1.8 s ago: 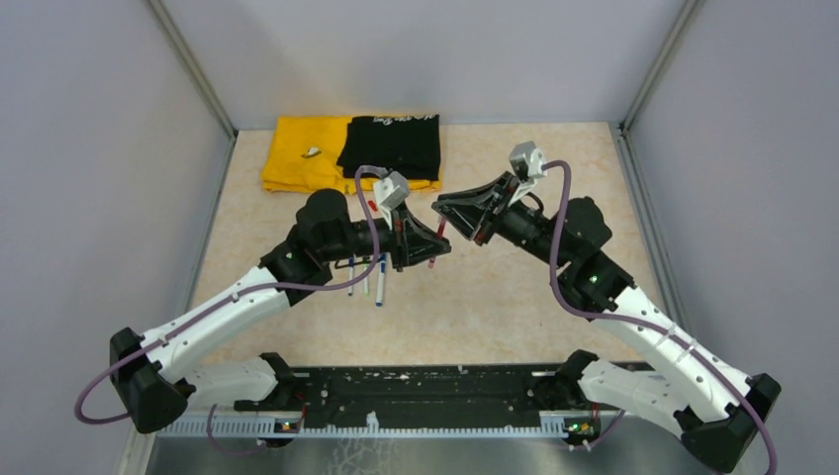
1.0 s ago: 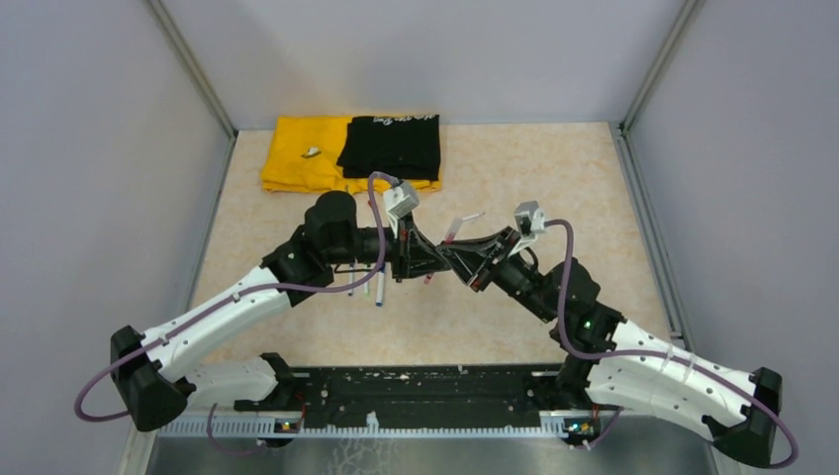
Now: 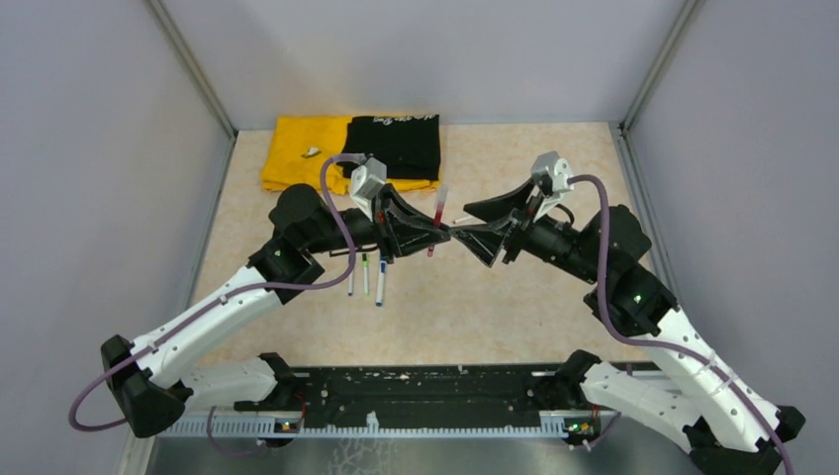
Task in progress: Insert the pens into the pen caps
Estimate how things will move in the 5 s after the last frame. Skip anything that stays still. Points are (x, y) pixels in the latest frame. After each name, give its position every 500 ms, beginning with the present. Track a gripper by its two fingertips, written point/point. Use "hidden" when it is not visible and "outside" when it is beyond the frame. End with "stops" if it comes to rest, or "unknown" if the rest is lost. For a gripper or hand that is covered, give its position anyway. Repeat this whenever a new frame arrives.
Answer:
red pen with clear cap: (437, 222) (437, 223) (439, 229) (444, 230) (450, 232) (452, 241) (451, 241) (448, 233) (436, 237) (419, 250) (398, 272)
robot's left gripper: (450, 231)/(450, 234) (450, 234)/(450, 236) (452, 239)/(452, 241) (457, 233)/(457, 235) (460, 237)/(460, 239) (462, 248)/(462, 250) (460, 254)/(460, 256) (460, 235)/(460, 237) (450, 244)/(451, 246) (420, 261)/(422, 262) (398, 275)/(400, 275)
robot's right gripper: (449, 225)/(462, 206) (443, 207)/(451, 183) (435, 199)/(439, 184) (439, 191)/(439, 189) (451, 202)/(452, 200) (452, 214)/(453, 213) (448, 218)/(449, 216) (441, 191)/(446, 186) (480, 175)/(503, 165) (479, 223)/(506, 224) (472, 236)/(498, 240)

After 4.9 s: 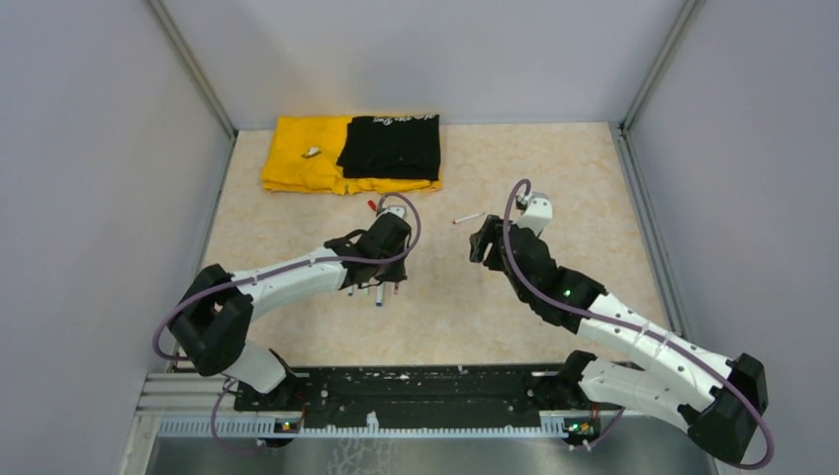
robot's left gripper: (401, 272)/(403, 272) (391, 284)/(394, 284) (391, 283)/(395, 283) (397, 262)/(406, 263) (369, 208)/(380, 207) (366, 205)/(376, 204) (359, 206)/(370, 206) (358, 201)/(369, 201) (360, 201)/(370, 202) stops
robot's right gripper: (473, 236)/(499, 239) (470, 239)/(495, 242) (466, 242)/(491, 244) (465, 245)/(491, 248) (470, 249)/(496, 251) (472, 251)/(498, 252) (464, 225)/(489, 232) (456, 211)/(478, 222) (464, 216)/(483, 226) (465, 215)/(474, 220) (480, 225)/(482, 225)

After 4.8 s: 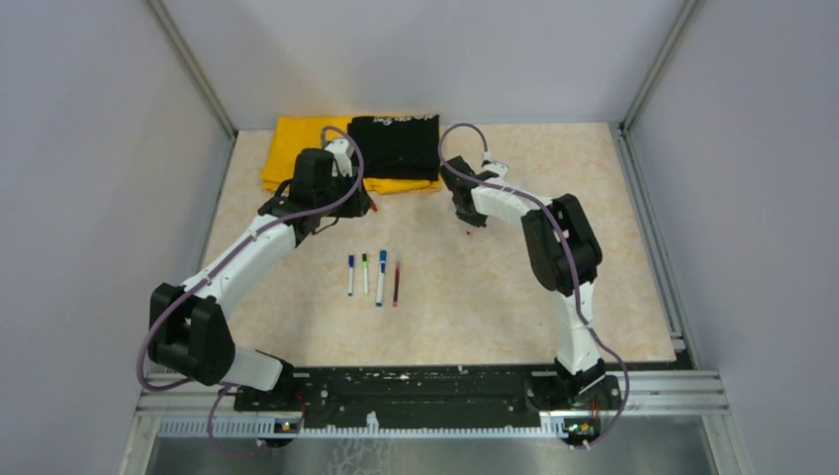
white pen with red tip: (475, 219) (468, 231) (442, 213) (433, 205) (421, 206) (417, 209) (419, 211) (421, 214) (423, 215) (421, 214) (385, 214)
robot's left gripper: (361, 202)/(372, 202) (378, 208)/(388, 210) (399, 225)/(408, 227) (416, 219)/(423, 224) (419, 217)/(426, 222) (425, 219)/(426, 219) (427, 221)/(427, 221) (429, 225)/(429, 225) (428, 223)/(431, 225) (429, 222)/(429, 222) (386, 221)/(386, 221)
robot's right gripper: (476, 220)/(477, 221) (463, 230)/(465, 230) (442, 210)/(443, 210) (435, 193)/(436, 193) (421, 204)/(422, 204) (416, 205)/(417, 205) (412, 191)/(420, 189) (416, 198)/(420, 197) (418, 200)/(418, 200) (416, 201)/(419, 200) (420, 198)/(429, 196)

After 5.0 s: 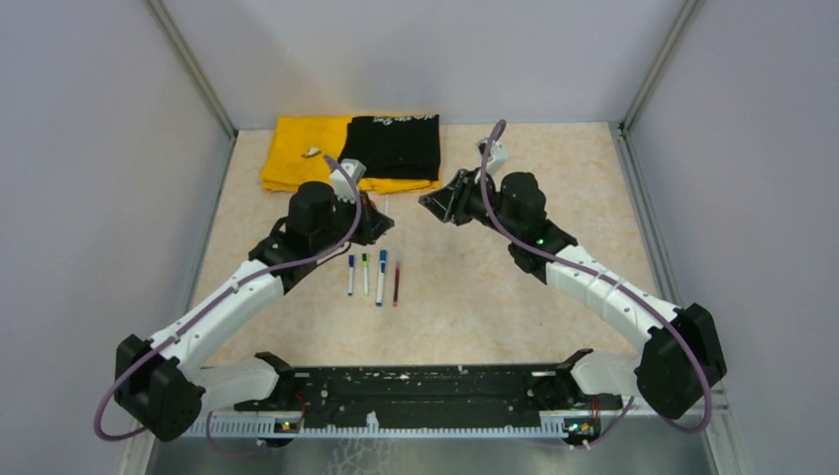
white pen with red tip: (387, 214) (353, 219) (340, 225) (331, 227) (328, 226) (328, 226) (329, 226) (338, 226) (350, 224) stops
red pen cap: (372, 206) (372, 206) (372, 206) (372, 206) (372, 206) (372, 206) hidden hidden hidden hidden (465, 304)
robot's left gripper: (392, 221)/(392, 221) (356, 230)/(356, 230) (342, 235)/(342, 235) (338, 237)/(338, 237) (334, 235)/(334, 235) (334, 235)/(334, 235) (335, 235)/(335, 235) (344, 234)/(344, 234) (355, 232)/(355, 232) stops
robot's right gripper: (420, 198)/(429, 196) (406, 201)/(415, 200) (380, 210)/(390, 208) (365, 198)/(378, 194) (364, 206)/(377, 200) (364, 207)/(376, 201) (369, 207)/(371, 205) (399, 203)/(402, 202) (454, 271)/(457, 270) (459, 288)/(463, 287) (460, 298)/(465, 296)

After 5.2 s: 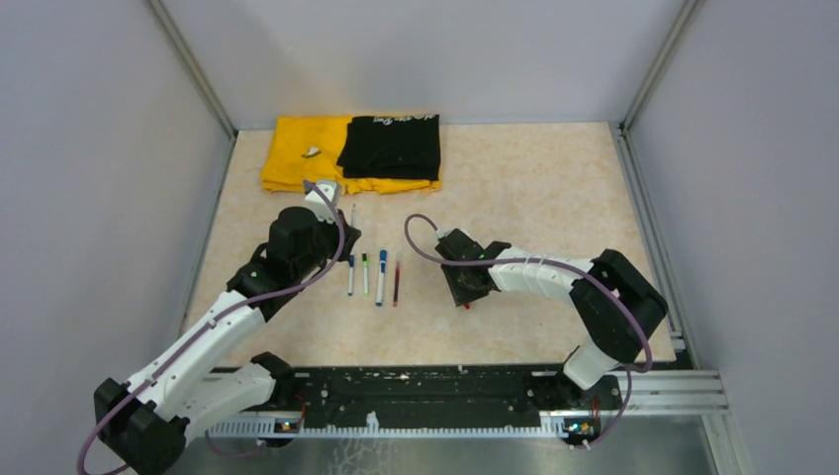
white pen with red tip: (353, 223) (353, 223) (353, 223) (364, 222) (397, 219) (426, 226) (437, 232) stops
red pen cap: (465, 304) (465, 304) (465, 304) (465, 284) (463, 218) (455, 203) (449, 201) stops
robot's left gripper: (358, 231)/(358, 231) (358, 231)/(358, 231) (357, 231)/(357, 231) (365, 231)/(365, 231) (400, 228)/(400, 228) (438, 239)/(438, 239) stops
robot's right gripper: (458, 301)/(467, 298) (454, 303)/(464, 299) (458, 301)/(464, 299) (464, 292)/(467, 291) (465, 206)/(468, 205) (460, 191)/(462, 191) (454, 190)/(456, 190) (447, 195)/(449, 194) (446, 196)/(448, 195) (445, 197)/(447, 196) (450, 186)/(452, 185)

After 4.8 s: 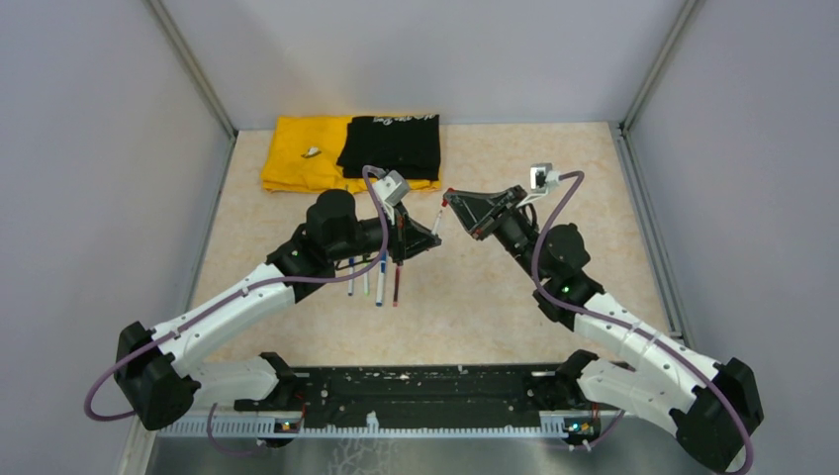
robot's right gripper: (448, 191)/(450, 190) (450, 188)/(452, 188) (445, 194)/(447, 194) (443, 195)/(445, 195) (445, 197)/(447, 197) (440, 201)/(442, 200) (439, 204)/(440, 203) (441, 194)/(455, 187) (437, 182)/(452, 178) (429, 198)/(439, 195) (432, 196)/(436, 195)

